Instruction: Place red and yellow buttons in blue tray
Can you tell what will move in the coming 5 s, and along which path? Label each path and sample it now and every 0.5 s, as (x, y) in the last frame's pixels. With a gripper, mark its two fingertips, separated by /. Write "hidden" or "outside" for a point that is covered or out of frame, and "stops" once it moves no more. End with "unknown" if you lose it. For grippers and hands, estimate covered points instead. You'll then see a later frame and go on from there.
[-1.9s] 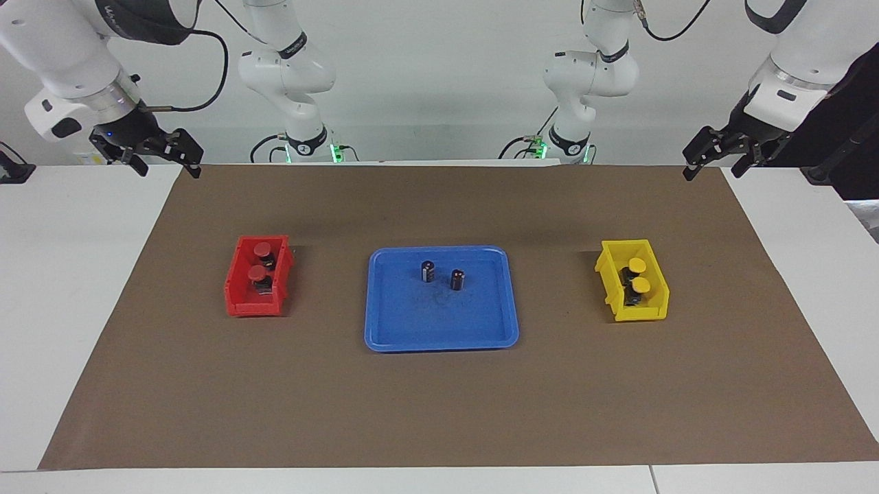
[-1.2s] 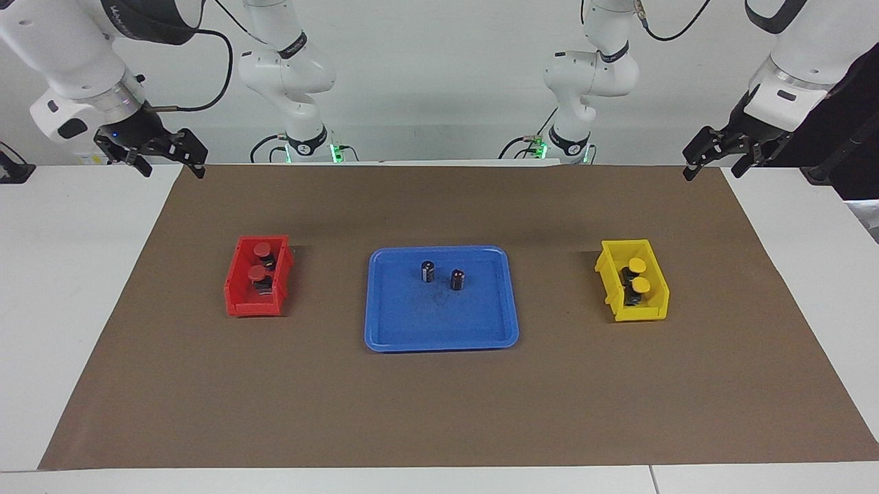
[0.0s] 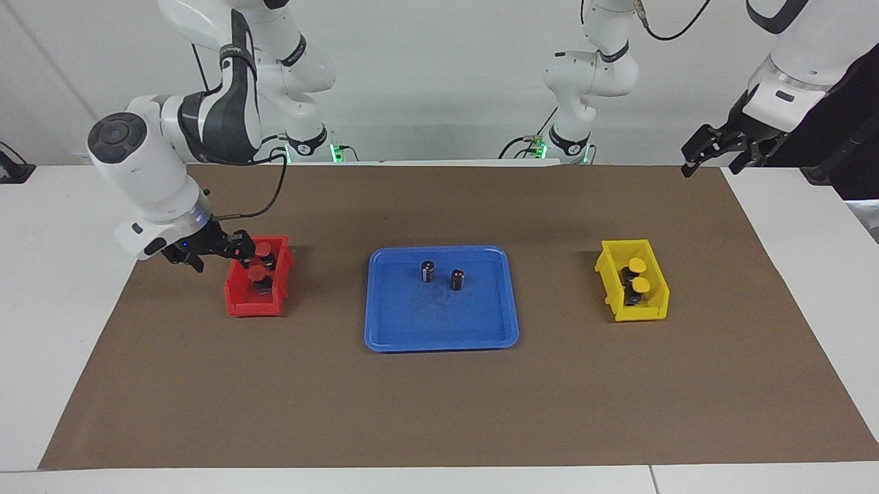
red push button: (260, 279) (260, 279) (260, 279) (260, 279) (260, 279) (259, 278) (258, 273) (285, 268) (366, 299) (401, 314) (404, 316)
robot's left gripper: (689, 173)/(734, 169) (678, 175)/(721, 173) (675, 174)/(717, 172) (675, 175)/(717, 172) (675, 174)/(717, 172) (675, 174)/(717, 172) (676, 175)/(718, 172) (662, 191)/(703, 189) (614, 221)/(652, 220) (607, 251)/(643, 250) (619, 262)/(656, 266)
robot's right gripper: (202, 268)/(245, 265) (224, 276)/(257, 274) (235, 277)/(267, 275) (240, 279)/(270, 276) (242, 278)/(272, 275) (247, 279)/(266, 276) (239, 270)/(258, 267) (285, 263)/(306, 261) (379, 296)/(397, 295) (390, 315)/(408, 313) (391, 313)/(415, 311)

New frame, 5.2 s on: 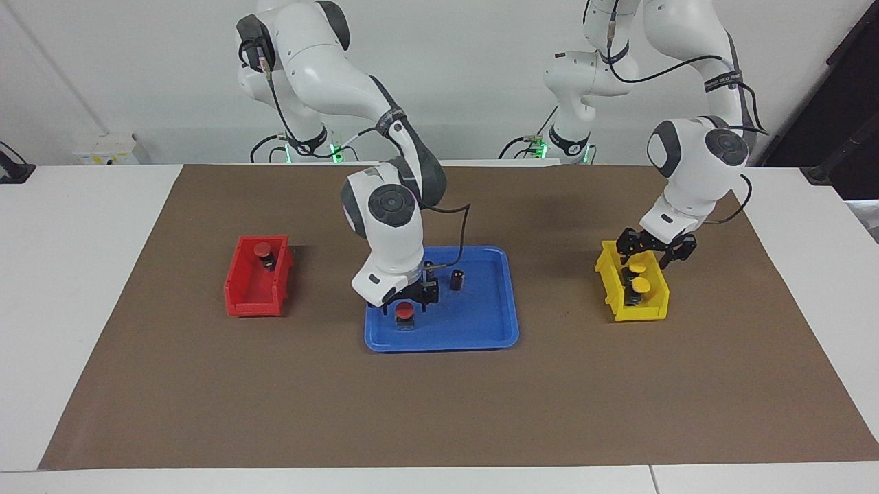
red push button: (265, 255) (265, 255) (265, 255) (265, 255) (265, 255) (265, 255) (265, 255) (263, 255) (262, 254) (261, 250) (312, 258)
yellow push button: (633, 270) (633, 270) (633, 270) (633, 270) (633, 260) (584, 255) (479, 276) (465, 305) (459, 310) stops
robot's left gripper: (625, 263)/(661, 267) (628, 266)/(654, 268) (627, 269)/(649, 270) (627, 270)/(643, 271) (637, 252)/(654, 252) (580, 250)/(597, 248) (468, 274)/(485, 273) (456, 306)/(474, 305) (451, 308)/(469, 308) (440, 304)/(479, 303) (501, 289)/(543, 285)
robot's right gripper: (387, 312)/(420, 309) (327, 286)/(374, 285) (230, 260)/(273, 256) (238, 255)/(273, 251) (244, 254)/(273, 250) (248, 255)/(276, 251) (243, 255)/(270, 251) (249, 254)/(270, 251) (252, 255)/(269, 252) (246, 246)/(265, 242) (293, 250)/(313, 248)

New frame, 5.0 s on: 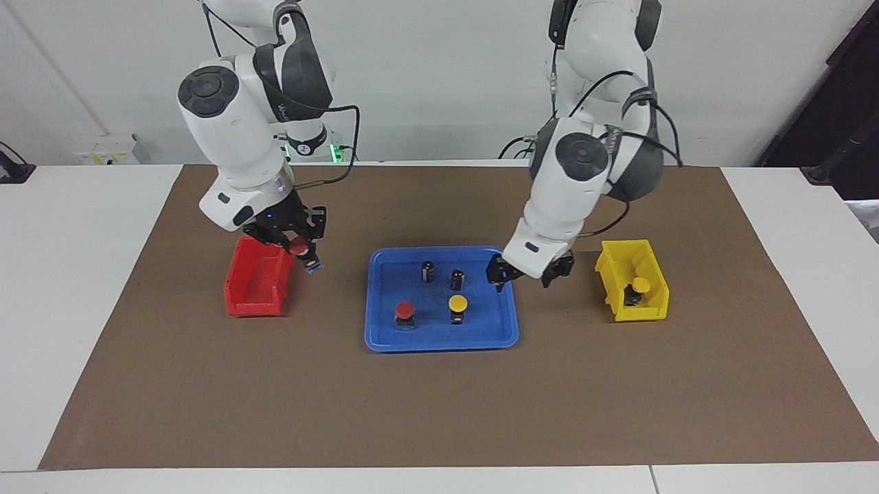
red push button: (304, 255) (389, 284) (430, 304) (430, 307) stops
robot's left gripper: (489, 292)/(531, 288) (592, 275)/(633, 275) (620, 276)/(659, 278) (633, 281)/(664, 282) (638, 284)/(666, 285) (632, 280)/(660, 281) (633, 283)/(655, 284) (630, 286)/(652, 287) (631, 288)/(652, 288) (635, 288)/(651, 288) (633, 279)/(650, 279)
robot's right gripper: (288, 250)/(308, 247) (382, 272)/(402, 273) (421, 299)/(440, 302) (419, 301)/(438, 305) (418, 310)/(435, 314) (422, 307)/(439, 310) (417, 307)/(434, 310) (413, 305)/(439, 310) (412, 303)/(438, 309) (413, 300)/(438, 305) (371, 286)/(403, 291)

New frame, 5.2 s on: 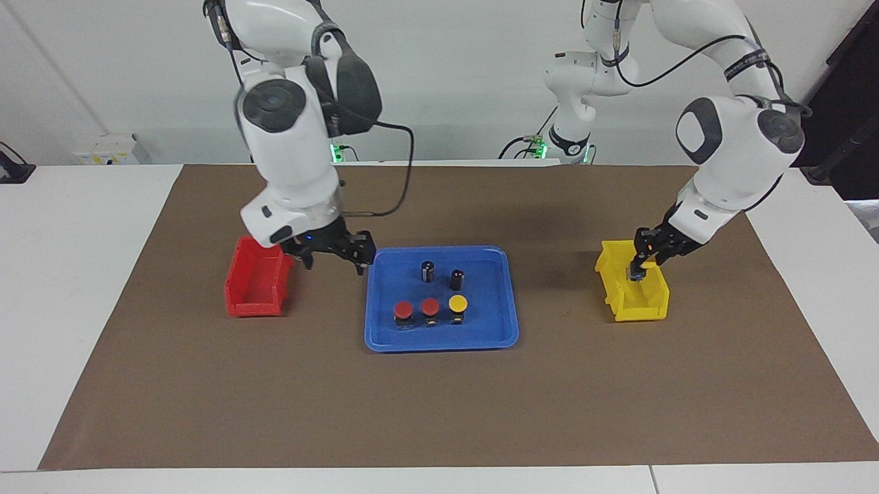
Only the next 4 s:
yellow push button: (643, 269) (607, 260) (524, 285) (492, 303) (489, 308) stops
robot's left gripper: (639, 265)/(656, 265) (600, 244)/(618, 241) (505, 287)/(522, 285) (484, 300)/(501, 298) (482, 307)/(499, 305) (479, 309)/(495, 307) (470, 308)/(502, 305) (494, 291)/(532, 285) (604, 220)/(650, 217)
robot's right gripper: (316, 267)/(360, 272) (195, 204)/(246, 209) (163, 173)/(212, 177) (164, 178)/(213, 181) (169, 173)/(218, 177) (169, 173)/(219, 176) (159, 173)/(210, 175) (162, 174)/(213, 176) (166, 175)/(217, 176)

